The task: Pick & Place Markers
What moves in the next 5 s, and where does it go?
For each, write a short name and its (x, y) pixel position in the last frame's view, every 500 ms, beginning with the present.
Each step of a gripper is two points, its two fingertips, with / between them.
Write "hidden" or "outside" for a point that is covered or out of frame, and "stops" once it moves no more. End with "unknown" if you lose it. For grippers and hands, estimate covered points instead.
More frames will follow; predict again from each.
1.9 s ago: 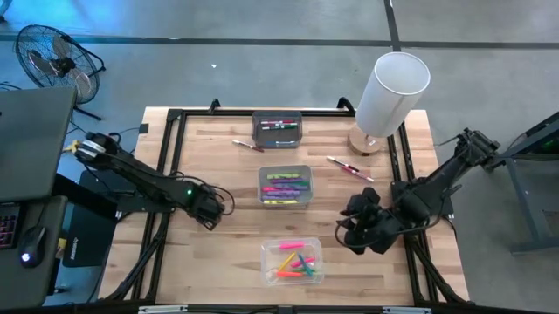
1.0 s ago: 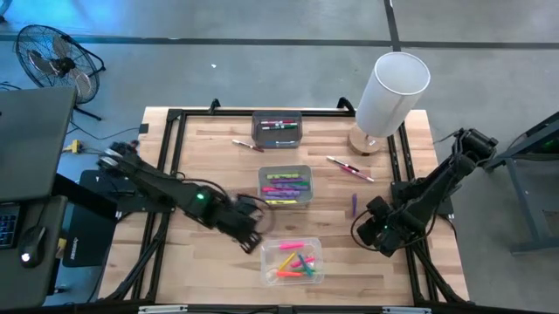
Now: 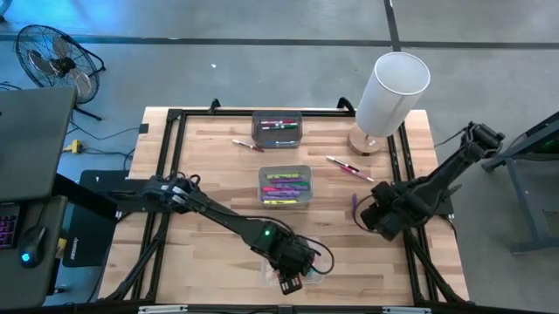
pink and white marker: (357, 174) (357, 174) (357, 174) (357, 174) hidden hidden hidden (266, 114) hidden hidden hidden
black and white marker: (343, 164) (343, 164) (343, 164) (345, 160) (348, 153) (349, 150) hidden (349, 150) stops
robot's left gripper: (287, 264)/(291, 276) (287, 262)/(290, 274) (270, 242)/(273, 255) (257, 224)/(257, 238) (237, 198)/(237, 211) (209, 187)/(211, 197) (218, 165)/(222, 173) (218, 167)/(223, 174) (220, 166)/(225, 173) (225, 164)/(228, 171) (229, 149)/(230, 153)
robot's right gripper: (370, 206)/(376, 202) (365, 185)/(371, 181) (363, 179)/(368, 175) (363, 181)/(367, 177) (364, 187)/(365, 186) (354, 187)/(355, 187) (310, 146)/(310, 146) (278, 121)/(278, 120) (282, 130)/(283, 127) (291, 139)/(292, 136) (303, 174)/(303, 174)

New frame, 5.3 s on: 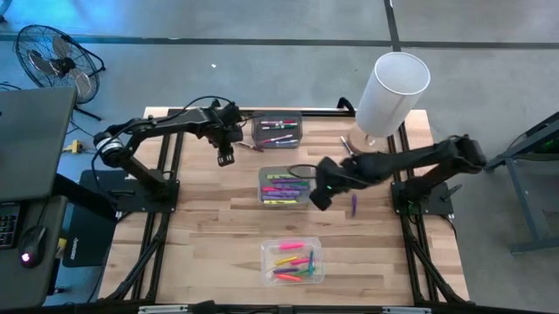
maroon and white marker: (248, 146) (249, 146) (249, 145) (247, 144) hidden (214, 147) (202, 144) (192, 140) stops
robot's left gripper: (230, 145)/(232, 152) (236, 140)/(236, 153) (240, 148)/(239, 160) (239, 156)/(240, 160) (238, 154)/(239, 155) (223, 138)/(223, 138) (206, 137)/(211, 139) (198, 131)/(205, 133) (198, 132)/(205, 133) (195, 128)/(198, 130) (187, 125)/(187, 125)
robot's right gripper: (320, 187)/(320, 186) (335, 190)/(335, 190) (333, 183)/(333, 183) (330, 182)/(330, 182) (328, 182)/(328, 182) (328, 181)/(328, 181) (328, 181)/(328, 181) (327, 182)/(327, 182) stops

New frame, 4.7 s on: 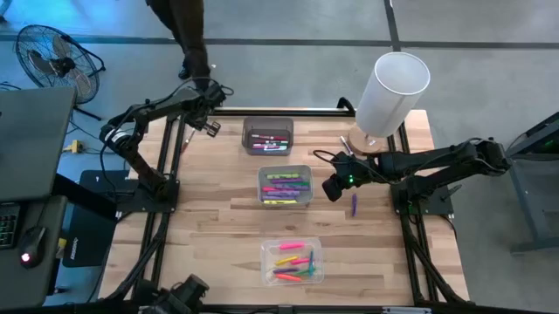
maroon and white marker: (190, 140) (190, 140) (190, 140) (190, 140) (190, 140) (190, 140) (190, 140) (198, 139) (212, 136) hidden hidden
robot's left gripper: (193, 123)/(193, 123) (187, 130)/(187, 130) (189, 128)/(189, 128) (191, 131)/(191, 131) (201, 138)/(201, 138) (196, 130)/(196, 130) (192, 127)/(192, 127) (193, 130)/(193, 130) (203, 131)/(203, 131) (224, 125)/(224, 125) (226, 131)/(226, 131)

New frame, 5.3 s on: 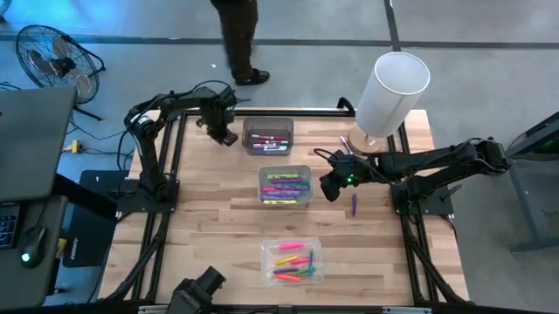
maroon and white marker: hidden hidden (225, 126) (225, 126) (225, 126) (225, 126) (224, 127) (220, 132) (215, 134) (241, 121) (269, 108)
robot's left gripper: (221, 143)/(221, 143) (223, 126)/(223, 126) (211, 145)/(211, 145) (221, 130)/(227, 130) (221, 120)/(228, 117) (219, 122)/(226, 118) (220, 131)/(226, 128) (219, 138)/(220, 138) (211, 141)/(212, 141) (241, 112)/(242, 112) (267, 120)/(268, 122)
robot's right gripper: (319, 180)/(319, 180) (322, 179)/(322, 179) (329, 182)/(329, 182) (330, 171)/(331, 171) (331, 169)/(331, 169) (331, 170)/(331, 170) (331, 169)/(331, 169) (329, 168)/(329, 168) (329, 169)/(329, 169) (326, 169)/(326, 169) (324, 168)/(324, 168)

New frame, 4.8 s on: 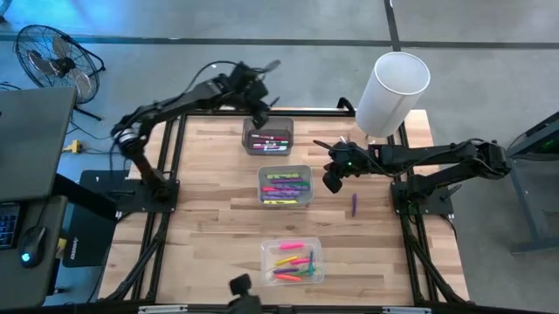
maroon and white marker: (269, 108) hidden (273, 135) stops
robot's left gripper: (268, 108)/(268, 109) (266, 127)/(268, 132) (256, 129)/(257, 132) (234, 173)/(234, 173) (227, 181)/(227, 182) (227, 186)/(227, 186) stops
robot's right gripper: (323, 168)/(323, 168) (324, 169)/(324, 169) (324, 169)/(324, 169) (326, 175)/(326, 175) (354, 191)/(354, 191) (353, 200)/(358, 200) (355, 206)/(356, 206) (334, 208)/(335, 207) (300, 257)/(301, 255) (306, 231)/(309, 227) (341, 194)/(343, 194)

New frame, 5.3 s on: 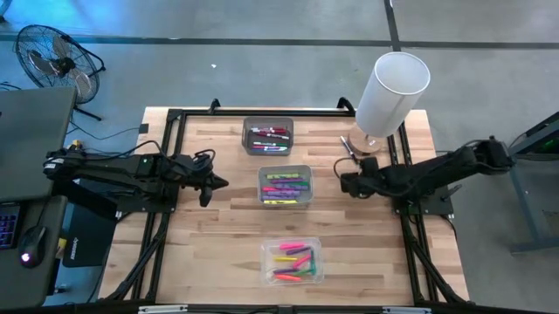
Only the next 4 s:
black and white marker: (349, 150) hidden hidden (346, 167) (334, 166) hidden hidden hidden (270, 137)
robot's left gripper: (228, 183)/(228, 184) (229, 170)/(229, 170) (228, 167)/(228, 168) (228, 168)/(228, 168) (228, 174)/(228, 174) (228, 173)/(228, 173) (228, 170)/(228, 170) (227, 172)/(228, 172) (233, 182)/(233, 182)
robot's right gripper: (350, 178)/(356, 177) (353, 160)/(360, 158) (347, 156)/(354, 154) (346, 165)/(348, 165) (341, 181)/(342, 180) (303, 150)/(304, 149) (266, 135)/(266, 134) (272, 136)/(274, 130) (281, 165)/(283, 161)

